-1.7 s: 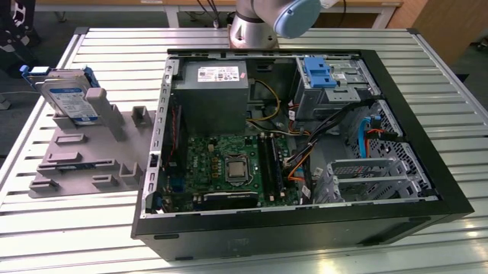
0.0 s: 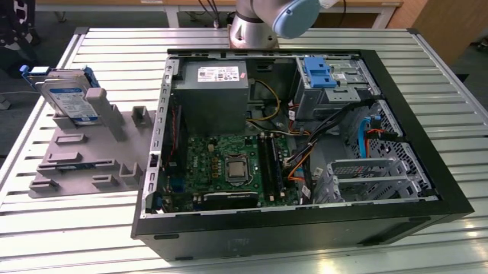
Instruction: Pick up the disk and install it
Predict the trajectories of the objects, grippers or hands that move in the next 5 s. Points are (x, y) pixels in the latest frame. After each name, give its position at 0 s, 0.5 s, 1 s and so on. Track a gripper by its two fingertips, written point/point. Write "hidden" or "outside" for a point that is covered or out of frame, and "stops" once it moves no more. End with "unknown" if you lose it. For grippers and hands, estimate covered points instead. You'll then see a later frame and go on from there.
gripper: (34, 59)/(34, 59) (35, 59)/(34, 59) (35, 60)/(34, 60) (35, 61)/(35, 61) (35, 61)/(34, 62) (38, 58)/(31, 66) (39, 59)/(31, 70) (38, 63)/(30, 75) (40, 63)/(31, 77) stops

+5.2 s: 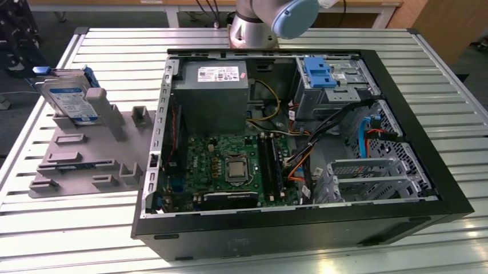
gripper: (42, 64)/(33, 78) (44, 66)/(35, 81) (46, 69)/(36, 83) (47, 71)/(38, 85) (50, 74)/(41, 88) (52, 77)/(43, 91) stops

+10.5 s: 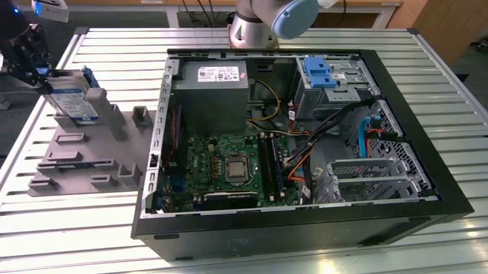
hard drive in blue caddy: (70, 95) (71, 95) (71, 95) (71, 95) (71, 95) (70, 94) (69, 92) (68, 90) (67, 88) (66, 85) (65, 84)
gripper: (54, 84)/(49, 94) (54, 83)/(48, 95) (54, 83)/(48, 95) (54, 84)/(49, 94) (54, 84)/(49, 94) (52, 83)/(47, 92) (51, 81)/(46, 90) (50, 80)/(45, 89) (48, 76)/(42, 86) (46, 74)/(41, 84) (44, 72)/(39, 82)

